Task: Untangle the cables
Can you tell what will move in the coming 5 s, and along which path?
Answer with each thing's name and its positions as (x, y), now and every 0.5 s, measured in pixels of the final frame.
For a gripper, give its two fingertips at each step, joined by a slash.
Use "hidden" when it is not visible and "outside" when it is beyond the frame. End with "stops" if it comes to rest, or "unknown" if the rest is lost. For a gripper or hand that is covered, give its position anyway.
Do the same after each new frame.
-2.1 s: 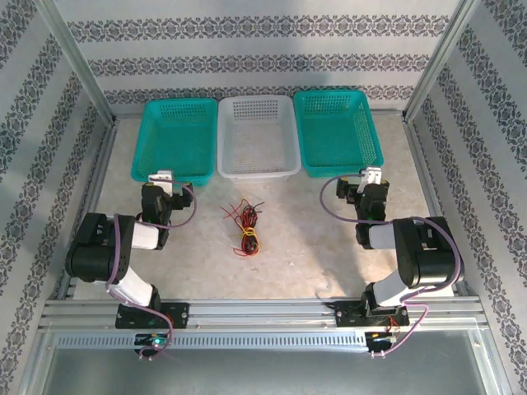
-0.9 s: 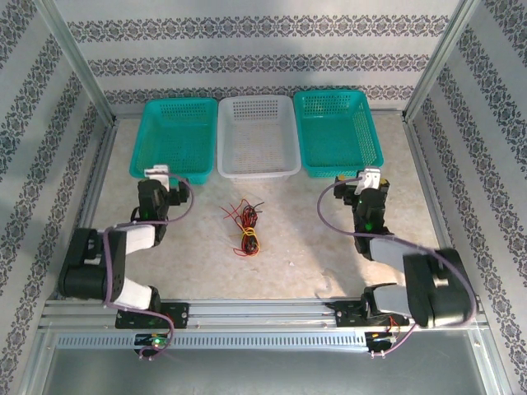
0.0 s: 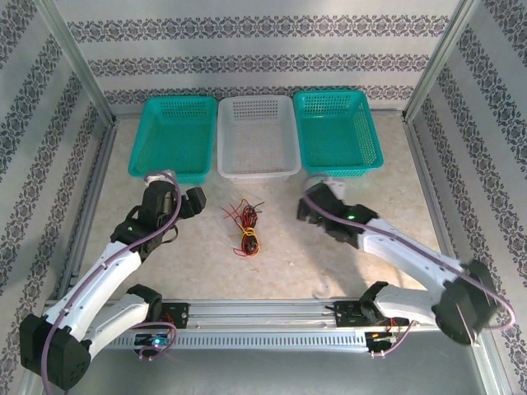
yellow cable: (250, 237) (250, 237) (251, 237) (256, 231) (261, 222) (262, 220) (263, 205) (259, 199) (255, 200) (249, 192) (245, 184)
yellow cable: (246, 223) hidden hidden hidden (259, 208) (262, 204) (261, 191) (256, 185) (252, 190) (242, 181) (233, 171)
red and black cable bundle: (248, 227) (248, 227) (249, 227) (255, 222) (262, 213) (263, 211) (263, 198) (259, 193) (256, 195) (248, 186) (241, 177)
robot's left gripper: (177, 199)/(199, 193) (189, 176)/(212, 169) (181, 189)/(204, 181) (189, 168)/(213, 160) (206, 163)/(229, 154) (207, 161)/(229, 151) (227, 168)/(241, 162) (246, 181)/(253, 175) (255, 181)/(255, 176) (253, 173)/(253, 172) (234, 167)/(236, 166)
robot's right gripper: (307, 205)/(337, 211) (233, 223)/(255, 219) (240, 230)/(249, 227) (258, 221)/(258, 221) (266, 212)/(266, 212) (268, 210)/(269, 210) (272, 198)/(273, 198) (261, 194)/(261, 194) (257, 196)/(257, 195) (256, 192)/(273, 181) (268, 191)/(295, 186)

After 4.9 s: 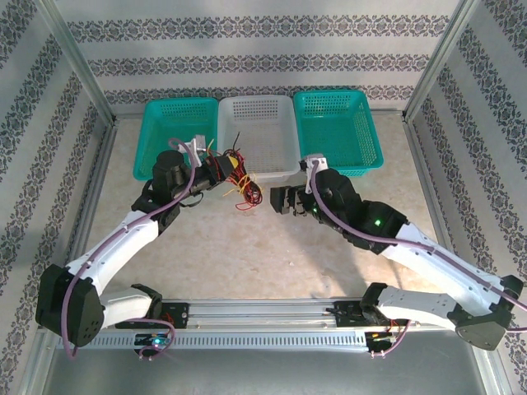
yellow cable: (245, 184) (244, 188) (244, 192) (248, 195) (263, 185) (255, 165) (246, 153) (263, 162) (268, 169) (268, 169) (260, 170)
yellow cable: (233, 170) (234, 173) (234, 176) (238, 177) (250, 169) (238, 153) (226, 143) (244, 152) (246, 156) (245, 156) (237, 156)
red and black cable bundle: (241, 176) (242, 179) (242, 183) (246, 184) (259, 173) (248, 153) (237, 144) (254, 152) (258, 158) (257, 157) (249, 157)
robot's left gripper: (235, 163)/(236, 162) (232, 169)/(234, 168) (233, 171)/(235, 170) (240, 172)/(242, 172) (255, 159)/(255, 158) (242, 138)/(242, 138) (218, 133)/(219, 132) (246, 138)/(245, 138) (250, 142)/(249, 142) (248, 141)/(248, 141) (245, 140)/(245, 140)
robot's right gripper: (274, 190)/(302, 185) (248, 180)/(269, 177) (254, 187)/(262, 186) (264, 184)/(265, 184) (283, 173)/(283, 173) (266, 186)/(267, 186) (266, 187)/(268, 190) (288, 159)/(295, 165) (290, 153)/(294, 159) (284, 164)/(286, 167) (285, 168)/(285, 168)

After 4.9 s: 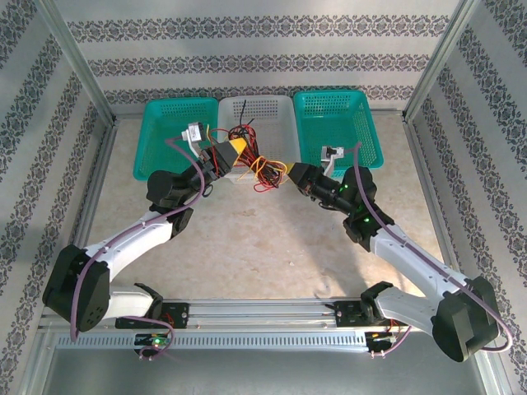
yellow cable: (264, 168) (242, 180) (219, 185) (251, 169) (274, 166) (252, 168) (229, 170) (268, 161) (296, 161) (325, 164) (417, 162)
yellow cable: (242, 155) (218, 163) (199, 169) (228, 172) (254, 170) (231, 152) (211, 138) (221, 157) (227, 169) (226, 177) (207, 184)
red and black cable bundle: (254, 156) (229, 162) (210, 168) (238, 174) (264, 171) (243, 151) (217, 136) (228, 156) (235, 167) (227, 168) (210, 178)
robot's left gripper: (245, 140)/(244, 140) (218, 144)/(219, 143) (197, 158)/(198, 157) (226, 161)/(227, 160) (257, 155)/(257, 155) (241, 136)/(241, 136) (205, 124)/(206, 124) (220, 146)/(222, 146) (226, 158)/(227, 158) (212, 160)/(213, 160) (187, 170)/(188, 169)
robot's right gripper: (285, 167)/(286, 168) (284, 182)/(284, 182) (242, 197)/(243, 197) (279, 127)/(280, 127) (308, 113)/(308, 113) (264, 190)/(264, 190) (253, 207)/(253, 207) (331, 121)/(332, 122) (382, 130)/(382, 130) (429, 143)/(429, 144) (455, 146)/(455, 146)

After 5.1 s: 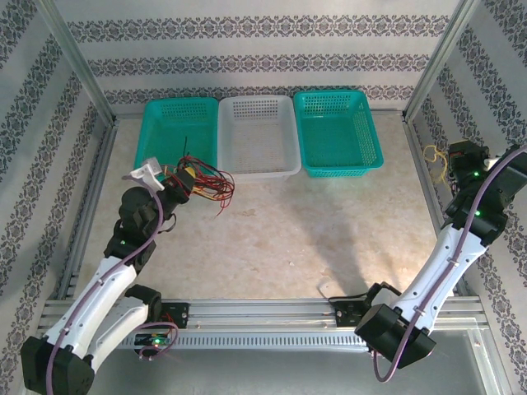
yellow cable: (438, 161) (416, 158) (373, 160) (349, 151) (294, 148) (273, 151) (270, 153) (260, 152) (212, 115) (185, 119) (181, 131)
yellow cable: (202, 185) (244, 209) (255, 221) (255, 196) stops
red and black cable bundle: (206, 181) (253, 211) (262, 225) stops
robot's left gripper: (190, 170)/(191, 169) (244, 195)/(245, 195) (252, 208)/(261, 208) (229, 178)/(254, 185) (251, 153)/(270, 175) (259, 141)/(274, 165) (265, 151)/(269, 158) (262, 151)/(262, 151) (214, 102)/(214, 102) (183, 73)/(183, 73) (185, 103)/(185, 103)
robot's right gripper: (456, 144)/(456, 144) (440, 133)/(440, 133) (395, 128)/(395, 128) (366, 113)/(366, 113) (304, 114)/(304, 114) (282, 114)/(282, 114) (275, 112)/(276, 112) (283, 121)/(292, 123) (323, 162)/(340, 170) (307, 190)/(323, 197) (300, 193)/(316, 199)

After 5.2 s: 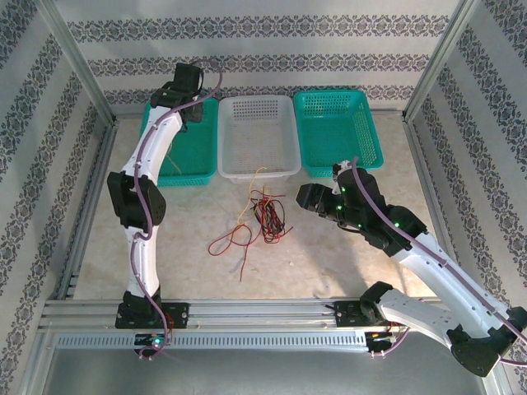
yellow cable: (183, 134) (198, 134) stops
yellow cable: (255, 196) (255, 196) (255, 196) (255, 194) (256, 187) (257, 180) (261, 181) (261, 173) (255, 163) (250, 156) (246, 149)
red and black cable bundle: (262, 225) (262, 225) (262, 225) (262, 225) (262, 227) (262, 228) (262, 231) (263, 235) (263, 237) stops
robot's left gripper: (178, 108)/(191, 112) (167, 115)/(188, 114) (224, 210)/(238, 211) (243, 207)/(252, 207) (246, 204)/(246, 204) (254, 173)/(254, 173) (261, 184)/(261, 184) (264, 175)/(264, 175) (258, 161)/(258, 161) (253, 158)/(253, 158) (254, 156)/(254, 156)
robot's right gripper: (299, 193)/(316, 200) (300, 192)/(326, 202) (313, 188)/(337, 202) (300, 198)/(320, 208) (292, 201)/(310, 209) (272, 194)/(290, 200) (258, 193)/(275, 201) (255, 204)/(262, 209) (265, 222)/(270, 226) (268, 220)/(276, 224) (256, 210)/(268, 213)

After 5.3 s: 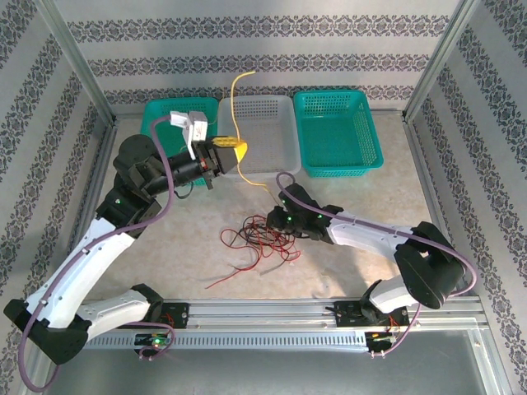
yellow cable: (244, 145) (173, 96) (127, 86) (144, 115) (146, 113) (148, 110) (150, 109) (154, 111) (159, 117) (164, 128) (169, 137)
robot's left gripper: (245, 144)/(245, 144) (168, 107)/(168, 107) (136, 85)/(136, 85) (153, 91)/(153, 91) (162, 93)/(162, 93) (148, 93)/(148, 93) (136, 79)/(136, 79) (144, 91)/(144, 91) (147, 98)/(147, 98) (145, 99)/(145, 99) (145, 133)/(156, 118)
robot's right gripper: (269, 221)/(272, 222) (275, 227)/(282, 230) (274, 222)/(284, 226) (278, 223)/(287, 227) (281, 222)/(291, 226) stops

